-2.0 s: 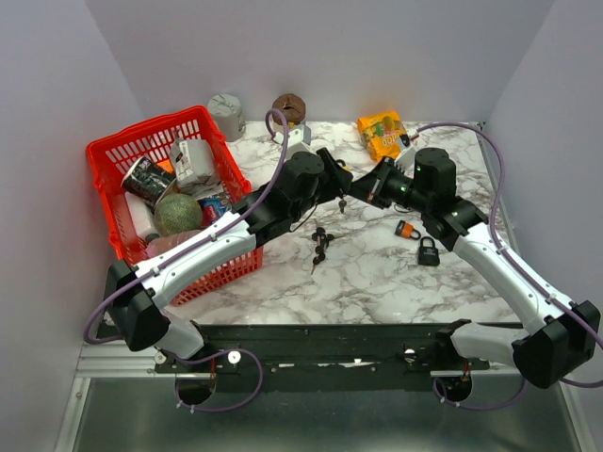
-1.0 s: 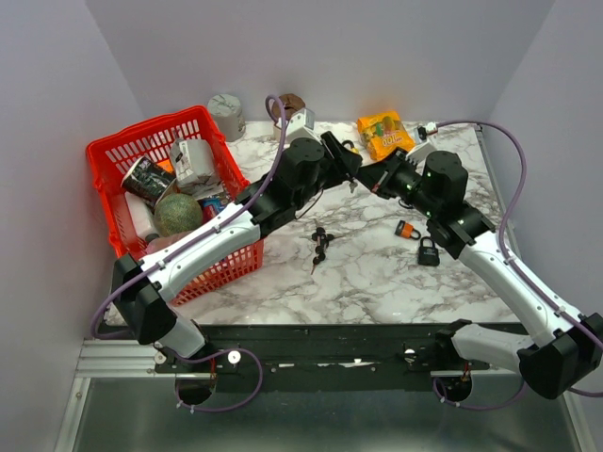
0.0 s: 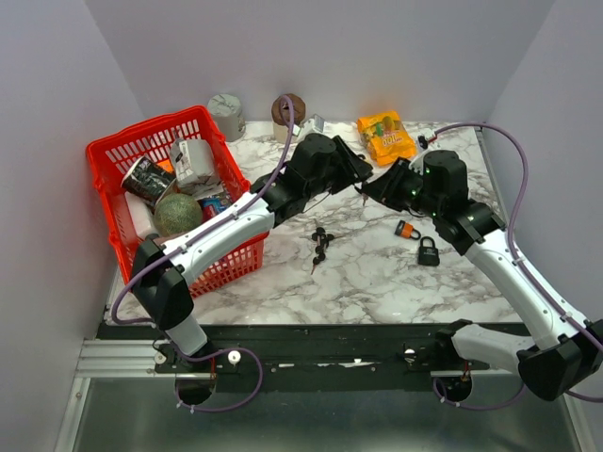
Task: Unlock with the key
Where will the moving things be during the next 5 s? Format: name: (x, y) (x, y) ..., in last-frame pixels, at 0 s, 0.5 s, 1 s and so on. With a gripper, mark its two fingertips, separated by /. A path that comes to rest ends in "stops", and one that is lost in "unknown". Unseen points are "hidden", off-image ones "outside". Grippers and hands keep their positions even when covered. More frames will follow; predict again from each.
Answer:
yellow padlock: (362, 168) (360, 165) (359, 162) (359, 162) (358, 162) (357, 161) (355, 158) (353, 154) (361, 150) (364, 157) (364, 167)
small keys of the yellow padlock: (364, 194) (362, 191) (361, 188) (362, 187) (361, 186) (360, 186) (358, 182) (356, 178) (365, 176) (364, 182) (357, 191)
robot's left gripper: (355, 174)/(370, 164) (354, 168)/(369, 157) (355, 169)/(369, 158) (355, 169)/(369, 159) (354, 170)/(369, 160) (354, 170)/(369, 160) (352, 168)/(367, 158) (349, 164)/(364, 155) (361, 156)/(375, 149) (364, 153)/(377, 148) (361, 158)/(373, 152)
robot's right gripper: (364, 188)/(370, 190) (367, 185)/(377, 188) (365, 177)/(370, 180) (364, 176)/(368, 178) (363, 178)/(364, 178) (364, 176)/(364, 176) (362, 171)/(362, 171) (359, 167)/(359, 167) (370, 162)/(370, 162) (373, 161)/(373, 161) (388, 168)/(394, 174)

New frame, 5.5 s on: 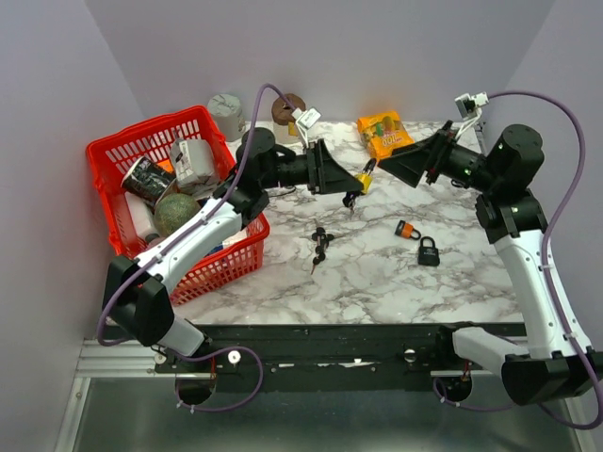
yellow padlock: (365, 178) (362, 188) (359, 198) (354, 190) (350, 181) (341, 170) (328, 176) (320, 188) (316, 192) stops
small keys of the yellow padlock: (351, 201) (346, 210) (340, 219) (337, 216) (335, 212) (330, 198) (322, 198) (315, 203) (312, 202) stops
robot's left gripper: (359, 183)/(365, 182) (359, 198)/(357, 198) (356, 197)/(357, 200) (344, 187)/(356, 194) (332, 186)/(350, 194) (320, 177)/(338, 179) (320, 182)/(337, 182) (307, 197)/(323, 195) (309, 194)/(324, 193) (301, 190)/(316, 189) (298, 185)/(321, 185)
robot's right gripper: (380, 163)/(392, 153) (369, 185)/(365, 170) (368, 186)/(366, 181) (362, 170)/(363, 169) (364, 170)/(364, 170) (374, 166)/(387, 172) (393, 169)/(410, 176) (391, 174)/(408, 182) stops

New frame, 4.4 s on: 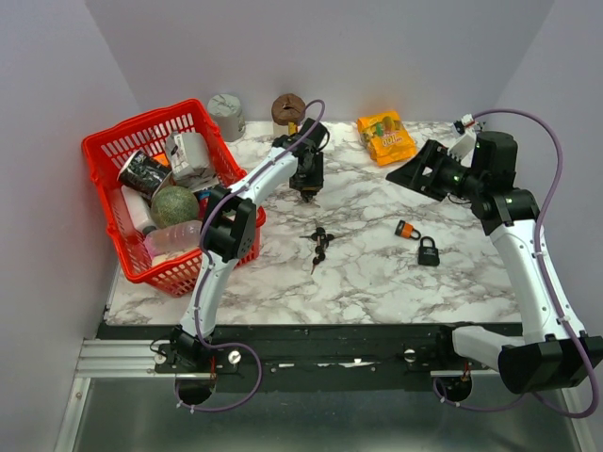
large black-headed keys on a ring: (321, 236) (321, 236) (321, 236) (321, 236) (321, 236) (321, 236) (321, 236) (321, 236) (323, 232) (328, 220) (334, 211)
robot's left gripper: (301, 190)/(317, 189) (298, 186)/(321, 186) (295, 178)/(321, 178) (288, 136)/(320, 137) (239, 131)/(279, 127) (221, 159)/(260, 154) (239, 189)/(275, 182) (245, 190)/(280, 184) (247, 191)/(282, 186) (255, 187)/(289, 183) (284, 188)/(312, 182)
robot's right gripper: (389, 176)/(407, 184) (389, 177)/(407, 186) (390, 181)/(409, 188) (391, 197)/(411, 199) (347, 225)/(365, 218) (314, 215)/(331, 207) (312, 227)/(327, 220) (311, 232)/(323, 228) (320, 230)/(320, 230) (328, 224)/(328, 224) (332, 203)/(332, 203)

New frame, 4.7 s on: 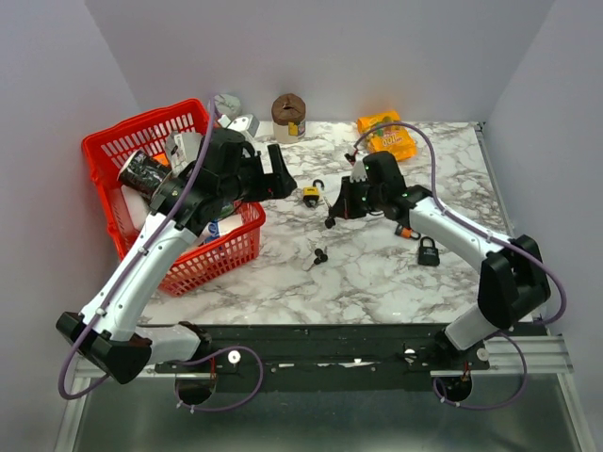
large black-headed keys on a ring: (330, 216) (336, 208) (345, 202) (349, 203) (348, 206) (339, 208) (338, 213) (339, 218) (378, 194) (431, 152) (438, 159)
robot's left gripper: (262, 188)/(296, 184) (296, 189)/(323, 181) (320, 184)/(346, 173) (329, 187)/(349, 179) (347, 182)/(347, 182) (340, 190)/(340, 190) (344, 191)/(344, 191) (345, 191)/(345, 191) (323, 170)/(346, 175) (354, 190)/(385, 191) (389, 244)/(419, 240)
robot's right gripper: (330, 213)/(330, 213) (337, 198)/(337, 198) (348, 196)/(348, 196) (350, 196)/(350, 196) (346, 200)/(353, 196) (359, 198)/(372, 192) (353, 211)/(354, 205) (338, 218)/(338, 217) (347, 201)/(347, 201) (432, 145)/(432, 145) (447, 152)/(447, 152)

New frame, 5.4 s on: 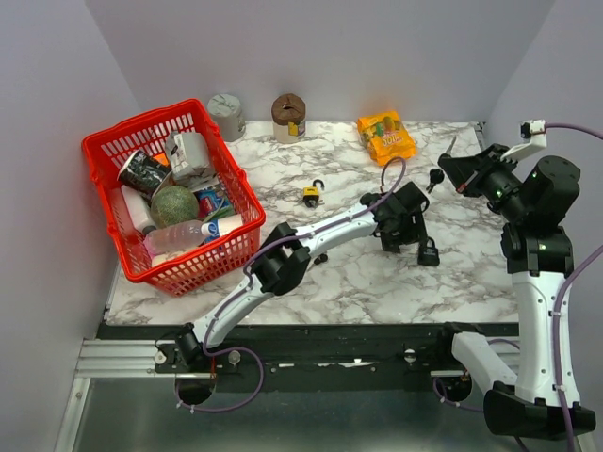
large black-headed keys on a ring: (439, 169) (437, 172) (434, 174) (432, 177) (432, 177) (432, 177) (432, 177) (432, 178) (432, 179) stops
black padlock: (429, 252) (429, 252) (429, 252) (429, 252) (429, 252) (429, 252) (429, 252) (430, 252) (389, 251) (350, 248) (343, 245)
robot's left gripper: (401, 250)/(427, 244) (419, 253)/(437, 247) (410, 252)/(420, 250) (375, 243)/(396, 243) (415, 251)/(441, 244) (417, 250)/(438, 243) (421, 241)/(436, 236) (423, 240)/(426, 239) (404, 243)/(405, 243) (343, 233)/(345, 233) (328, 231)/(352, 234)
robot's right gripper: (443, 161)/(443, 161) (440, 162)/(440, 162) (436, 165)/(436, 165) (433, 169)/(433, 169) (433, 169)/(433, 169) (434, 169)/(434, 169) (434, 169)/(434, 169) (434, 169)/(434, 169) (434, 170)/(434, 170) (433, 173)/(433, 173) (434, 176)/(434, 176)

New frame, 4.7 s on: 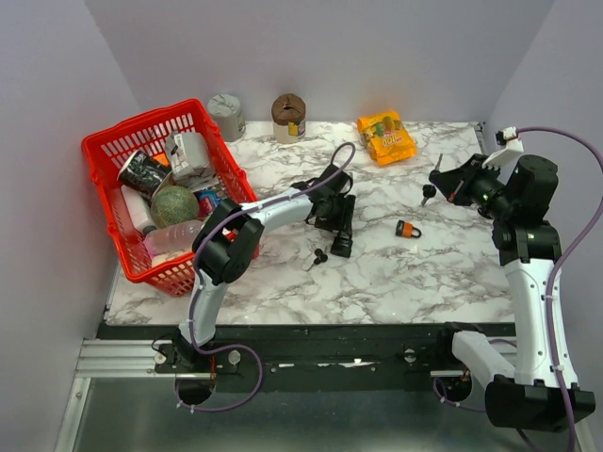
large black-headed keys on a ring: (432, 184) (432, 184) (432, 184) (432, 184) (430, 185) (419, 193) (398, 205) (391, 207) (383, 209) stops
black padlock: (342, 244) (344, 247) (344, 247) (345, 247) (349, 244) (364, 219) (395, 150) (390, 156) (385, 162) stops
robot's left gripper: (334, 229)/(352, 232) (329, 238)/(353, 243) (334, 243)/(359, 250) (333, 247)/(355, 256) (339, 247)/(358, 255) (358, 225)/(378, 223) (387, 157)/(400, 143) (376, 170)/(390, 155) (378, 172)/(392, 157) stops
robot's right gripper: (433, 176)/(433, 176) (433, 176)/(433, 176) (433, 176)/(433, 176) (433, 176)/(433, 176) (433, 177)/(433, 177) (423, 182)/(423, 182) (399, 199)/(399, 199) (391, 205)/(391, 205) (384, 203)/(384, 203) stops

